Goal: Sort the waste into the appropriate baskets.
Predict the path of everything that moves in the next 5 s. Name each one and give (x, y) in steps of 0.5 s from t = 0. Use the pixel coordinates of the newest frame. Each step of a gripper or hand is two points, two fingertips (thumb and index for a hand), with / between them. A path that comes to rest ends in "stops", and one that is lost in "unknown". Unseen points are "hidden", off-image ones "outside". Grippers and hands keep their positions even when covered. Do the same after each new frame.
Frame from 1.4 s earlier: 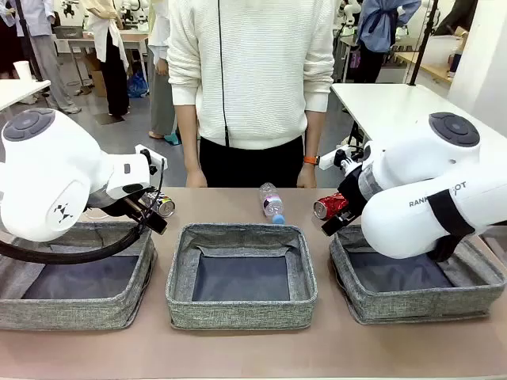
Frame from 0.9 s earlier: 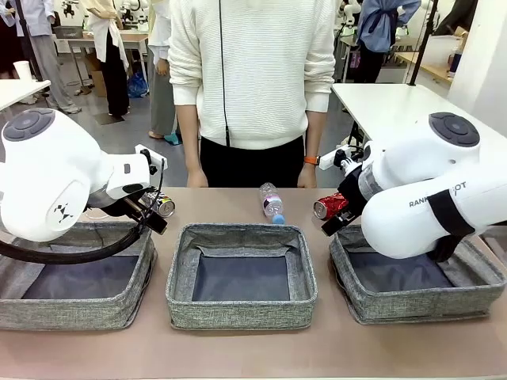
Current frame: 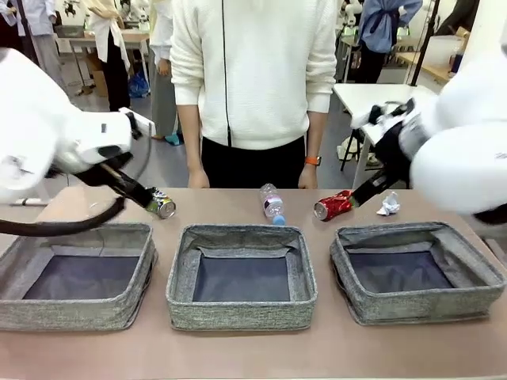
hand on the right: (299, 194)/(304, 203) (299, 193)/(304, 203) (298, 192)/(303, 202) (298, 192)/(303, 201) (297, 181)/(301, 191) (296, 162)/(309, 175) (302, 156)/(329, 175) stops
robot's left gripper: (145, 205)/(118, 187) (130, 198)/(103, 180) (39, 207)/(37, 218) outside outside stops
robot's right gripper: (385, 179)/(356, 197) (414, 168)/(383, 183) (479, 199)/(469, 178) outside outside outside outside outside (404, 211)/(395, 210) (382, 206)/(376, 218) (375, 190)/(381, 214)

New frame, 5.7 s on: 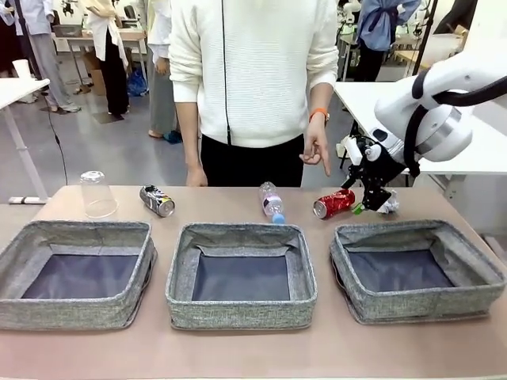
crushed red soda can: (334, 204) (334, 204) (334, 204) (334, 204) (335, 206) (352, 193) (373, 177) (395, 160) (416, 144) (414, 143) (412, 143)
hand on the left: (205, 192)/(199, 201) (205, 193)/(198, 203) (204, 193)/(198, 203) (204, 193)/(198, 203) (205, 193)/(198, 203) (201, 193)/(194, 202) (196, 193)/(189, 202) (191, 193)/(184, 202) (185, 192)/(179, 202) (183, 192)/(177, 202) (180, 192)/(175, 202)
hand on the right: (300, 156)/(328, 175) (299, 158)/(326, 177) (299, 158)/(327, 177) (299, 157)/(327, 176) (299, 157)/(327, 176) (296, 163)/(319, 180) (292, 171)/(309, 185) (288, 179)/(299, 190) (284, 187)/(289, 195) stops
robot's right gripper: (344, 189)/(354, 212) (341, 185)/(347, 205) (336, 191)/(342, 211) (333, 195)/(340, 214) (335, 203)/(340, 216) (338, 208)/(340, 212) (340, 211)/(340, 211) (376, 181)/(376, 181) (399, 168)/(399, 168) (399, 168)/(399, 168) (404, 167)/(404, 167)

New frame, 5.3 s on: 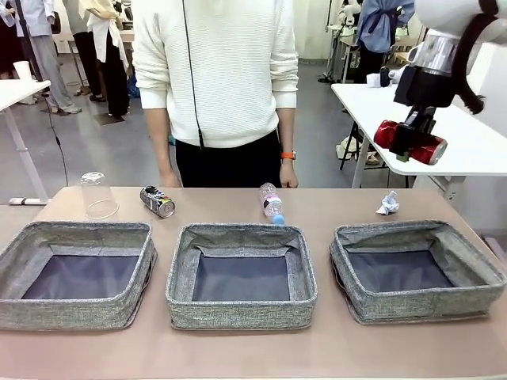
crushed red soda can: (410, 142) (382, 101) (370, 96) (370, 96) (363, 97) (331, 92) (285, 91) (240, 90) (234, 86) (238, 76) (240, 71)
hand on the left: (179, 192)/(173, 202) (191, 193)/(185, 203) (211, 193)/(204, 203) (214, 194)/(208, 203) (203, 196)/(196, 205) stops
hand on the right: (283, 188)/(288, 196) (288, 192)/(293, 201) (305, 193)/(309, 203) (311, 195)/(314, 204) (297, 196)/(301, 205) stops
robot's right gripper: (398, 163)/(398, 163) (361, 125)/(361, 125) (360, 125)/(360, 125) (357, 124)/(357, 124) (348, 123)/(348, 123) (320, 119)/(320, 119) (251, 118)/(251, 118) (230, 123)/(230, 123) (233, 118)/(233, 118) (238, 100)/(238, 100) (237, 106)/(237, 106)

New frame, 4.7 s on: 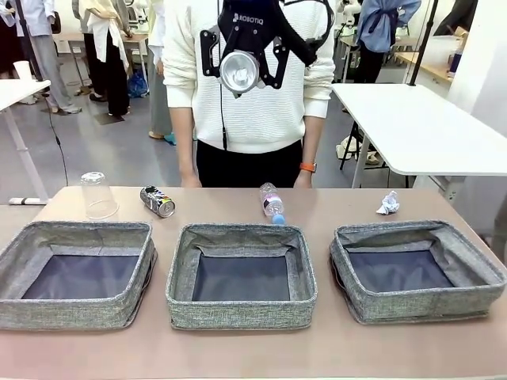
crushed red soda can: (240, 71) (240, 71) (240, 71) (240, 71) (253, 75) (269, 80) (329, 105) (410, 167) (413, 217) (406, 223) (403, 224)
hand on the right: (295, 195)/(299, 204) (295, 195)/(299, 204) (295, 194)/(299, 203) (309, 173)/(311, 187) (323, 172)/(336, 187) (336, 175)/(363, 192) (345, 179)/(379, 196) (344, 180)/(378, 198) stops
robot's right gripper: (237, 105)/(237, 105) (237, 105)/(237, 105) (237, 105)/(237, 105) (237, 105)/(237, 105) (237, 105)/(237, 105) (239, 107)/(239, 107) (328, 130)/(328, 130) (395, 190)/(395, 190) (390, 230)/(390, 230) (394, 237)/(382, 231) (397, 236)/(378, 226)

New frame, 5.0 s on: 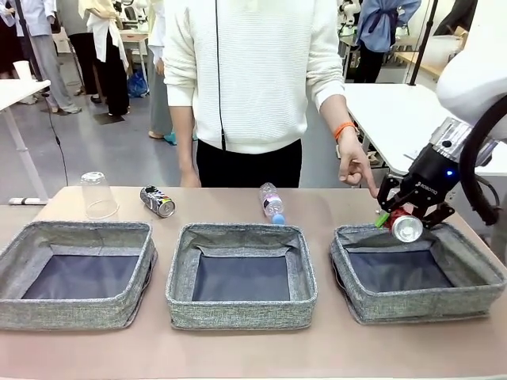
crushed red soda can: (403, 224) (369, 273) (378, 275) stops
hand on the left: (199, 196)/(193, 205) (197, 195)/(192, 204) (191, 196)/(186, 205) (180, 196)/(174, 205) (178, 196)/(172, 205) (178, 196)/(173, 205) (188, 194)/(183, 204) (195, 190)/(189, 198) (180, 174)/(171, 176) (145, 164)/(123, 168) (140, 162)/(115, 167)
hand on the right: (341, 179)/(375, 196) (339, 176)/(372, 193) (325, 174)/(354, 188) (288, 186)/(296, 193) (275, 192)/(281, 200) (274, 192)/(278, 201) (280, 194)/(285, 204) (288, 195)/(292, 204) stops
robot's right gripper: (397, 236)/(378, 226) (411, 238)/(373, 218) (387, 206)/(358, 175) (411, 181)/(420, 130) (416, 216)/(428, 170) (418, 207)/(432, 161) stops

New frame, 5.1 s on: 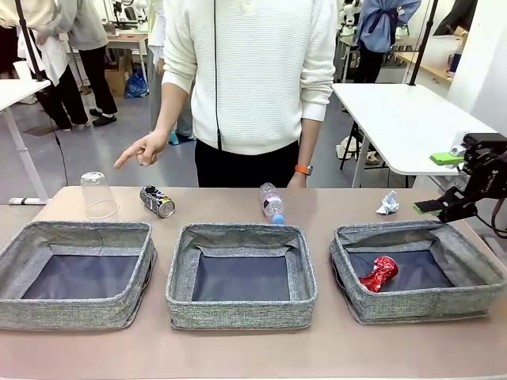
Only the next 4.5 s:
robot's left gripper: outside (17, 159)/(25, 165) (18, 171)/(26, 169) (50, 196)/(53, 174) (51, 196)/(55, 175) (69, 194)/(72, 176) (79, 199)/(81, 184) (97, 204)/(100, 189) (103, 207)/(106, 194) (108, 205)/(110, 198)

